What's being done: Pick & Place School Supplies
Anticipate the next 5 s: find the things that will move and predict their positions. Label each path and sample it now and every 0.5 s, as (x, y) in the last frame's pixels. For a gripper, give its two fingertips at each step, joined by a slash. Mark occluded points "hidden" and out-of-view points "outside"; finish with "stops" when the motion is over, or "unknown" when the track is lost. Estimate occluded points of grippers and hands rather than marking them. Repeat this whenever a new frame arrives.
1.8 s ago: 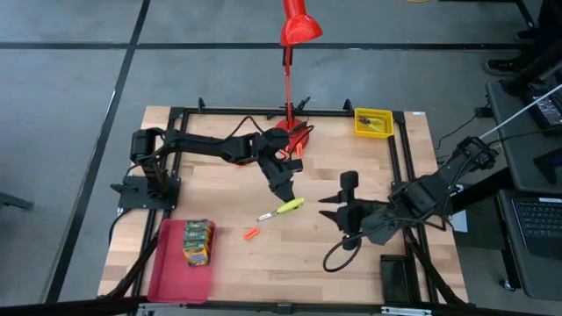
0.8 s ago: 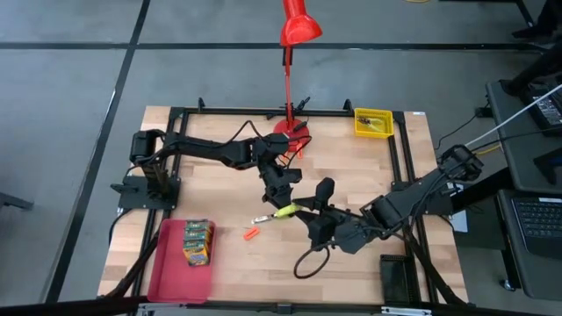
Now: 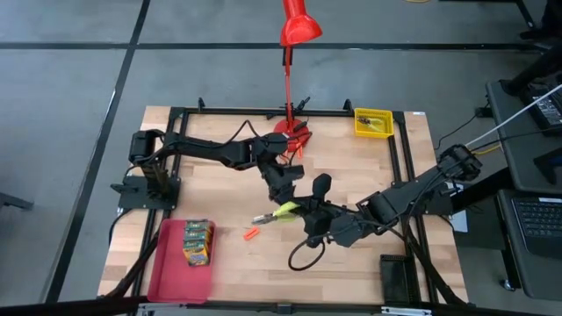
green-handled pliers: (279, 214) (281, 220) (307, 172) (338, 127) (367, 118) (375, 120) (374, 121) (373, 121) (371, 121) (371, 120) hidden
robot's left gripper: (296, 214)/(297, 213) (309, 180)/(311, 181) (277, 165)/(276, 169) (243, 163)/(242, 168) (242, 157)/(241, 163) (243, 145)/(243, 149) (243, 145)/(243, 149) (243, 144)/(243, 148) stops
robot's right gripper: (289, 204)/(289, 201) (290, 207)/(291, 204) (320, 175)/(322, 172) (336, 136)/(338, 136) (370, 130)/(372, 131) (372, 137)/(373, 139) (371, 128)/(371, 130) (365, 135)/(366, 137) (370, 134)/(370, 136) (365, 131)/(366, 133) (363, 117)/(364, 128)

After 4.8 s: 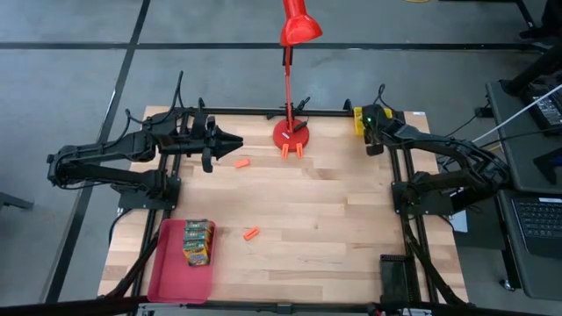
robot's left gripper: (243, 140)/(243, 143) (243, 141)/(243, 145) (243, 144)/(243, 148) (242, 153)/(242, 157) (244, 155)/(246, 161) (242, 154)/(244, 159) (242, 153)/(244, 159) (243, 159)/(244, 165) (243, 163)/(244, 170) (242, 163)/(243, 170) (239, 160)/(238, 167)
robot's right gripper: (364, 122)/(365, 131) (360, 117)/(362, 128) (350, 126)/(353, 134) (316, 148)/(322, 148) (307, 153)/(313, 154) (303, 155)/(308, 155) (301, 150)/(307, 149) (299, 156)/(307, 154) (298, 154)/(308, 152) (294, 155)/(303, 152) (298, 153)/(305, 151)

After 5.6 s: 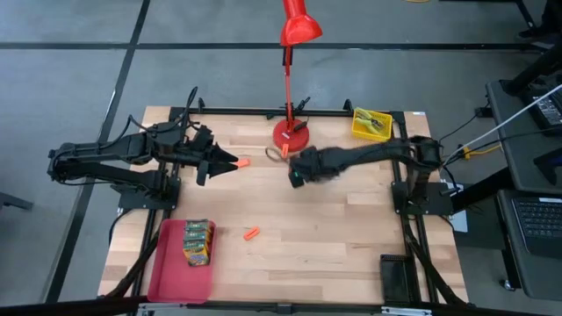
robot's left gripper: (239, 160)/(238, 167) (239, 164)/(237, 172) (238, 169)/(236, 176) (239, 167)/(237, 174) (240, 162)/(239, 169) (230, 164)/(231, 173) (227, 166)/(228, 174) (233, 169)/(233, 178) (233, 171)/(232, 180) (231, 172)/(230, 181) (228, 173)/(228, 182)
robot's right gripper: (309, 173)/(312, 171) (351, 233)/(356, 231) (403, 277)/(407, 275) (414, 287)/(423, 280) (336, 264)/(342, 259) (282, 244)/(281, 237) (266, 241)/(267, 237) (261, 228)/(264, 226) (260, 227)/(263, 225) (254, 236)/(255, 233) (253, 235)/(251, 229)

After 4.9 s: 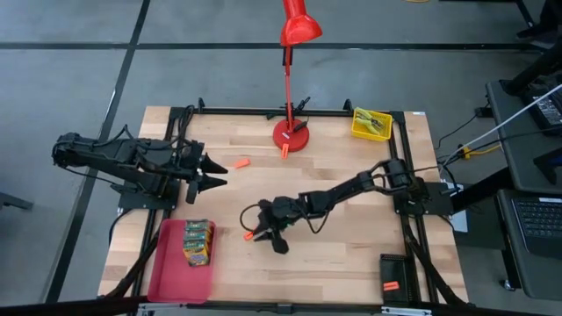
robot's left gripper: (228, 173)/(228, 182) (228, 173)/(228, 182) (228, 173)/(228, 182) (228, 174)/(227, 183) (228, 175)/(227, 183) (227, 180)/(227, 188) (223, 197)/(223, 207) (237, 225)/(239, 232) (248, 224)/(252, 235) (248, 226)/(253, 237) (246, 229)/(252, 239)
robot's right gripper: (254, 241)/(253, 235) (254, 233)/(251, 223) (257, 235)/(251, 223) (259, 238)/(253, 227) (259, 237)/(254, 228) (254, 236)/(252, 232) (264, 228)/(262, 218) (292, 240)/(290, 228) (313, 242)/(309, 231) (318, 226)/(316, 215) (314, 219)/(313, 208)

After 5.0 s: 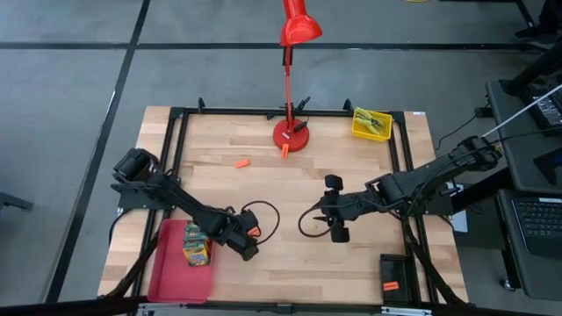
orange eraser: (252, 233) (256, 228) (259, 226) (270, 233) (285, 233) (292, 219) (292, 217) (293, 216) (295, 218) (298, 224) (328, 240)
robot's left gripper: (246, 229)/(252, 239) (246, 231)/(252, 239) (249, 231)/(251, 234) (268, 233)/(269, 236) (283, 233)/(283, 236) (290, 220)/(290, 223) (291, 219)/(291, 221) (291, 218)/(291, 221) (292, 217)/(292, 219) (293, 216)/(292, 220) (283, 202)/(281, 208)
robot's right gripper: (314, 219)/(313, 208) (311, 218)/(311, 208) (311, 218)/(311, 208) (312, 212)/(311, 201) (320, 228)/(315, 218) (310, 224)/(305, 214) (300, 218)/(296, 207) (297, 219)/(294, 208) (293, 223)/(290, 214) (293, 222)/(292, 219) (321, 239)/(320, 237)

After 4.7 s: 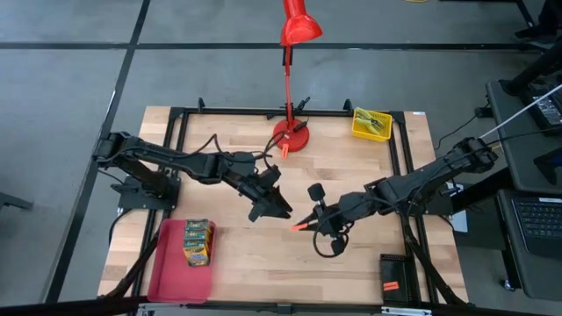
orange eraser: (299, 226) (347, 249) (387, 267) (392, 269) (390, 268) (389, 267) (388, 266) (388, 266) hidden hidden (388, 266)
orange eraser: hidden hidden hidden hidden hidden hidden hidden hidden (270, 186) (278, 211) (284, 225)
robot's left gripper: (292, 212)/(290, 217) (272, 197)/(273, 204) (268, 190)/(269, 198) (265, 180)/(267, 190) (243, 157)/(250, 165) (246, 161)/(248, 171) (243, 163)/(245, 170) (244, 164)/(245, 168) (271, 182)/(271, 185) (282, 222)/(280, 224) (287, 225)/(285, 227)
robot's right gripper: (298, 227)/(297, 225) (342, 250)/(341, 248) (396, 275)/(397, 273) (403, 276)/(409, 265) (381, 264)/(387, 254) (354, 246)/(361, 238) (350, 245)/(357, 237) (350, 246)/(357, 238) (334, 232)/(341, 223) (302, 232)/(303, 219) (295, 230)/(293, 218)

